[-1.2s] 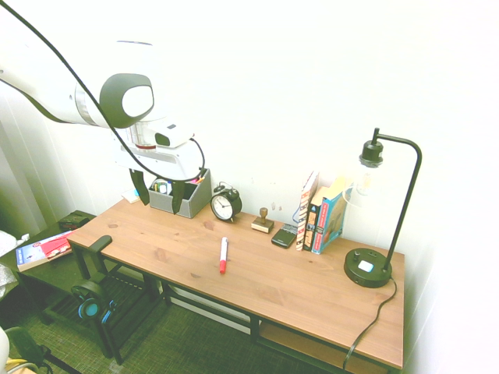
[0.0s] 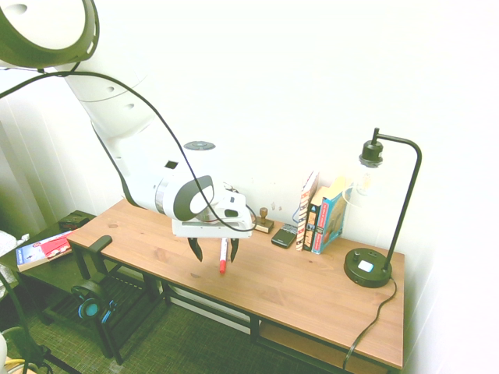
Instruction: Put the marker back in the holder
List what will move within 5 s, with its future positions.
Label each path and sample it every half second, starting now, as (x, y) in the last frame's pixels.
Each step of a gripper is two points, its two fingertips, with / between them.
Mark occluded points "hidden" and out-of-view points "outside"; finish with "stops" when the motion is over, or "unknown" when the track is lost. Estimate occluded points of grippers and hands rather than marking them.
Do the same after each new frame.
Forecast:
white marker with red cap: (224, 255) (224, 255) (224, 255) (226, 256) (217, 245) (177, 209) (157, 202) (158, 187) (173, 193) stops
robot gripper: (200, 261)/(232, 263) (213, 264)/(239, 265) (219, 267)/(238, 267) (221, 268)/(232, 269) (210, 257)/(216, 258) (164, 214)/(170, 217) (143, 204)/(147, 207) (144, 186)/(148, 190) (159, 192)/(163, 196) (165, 189)/(168, 195) (168, 184)/(175, 191)

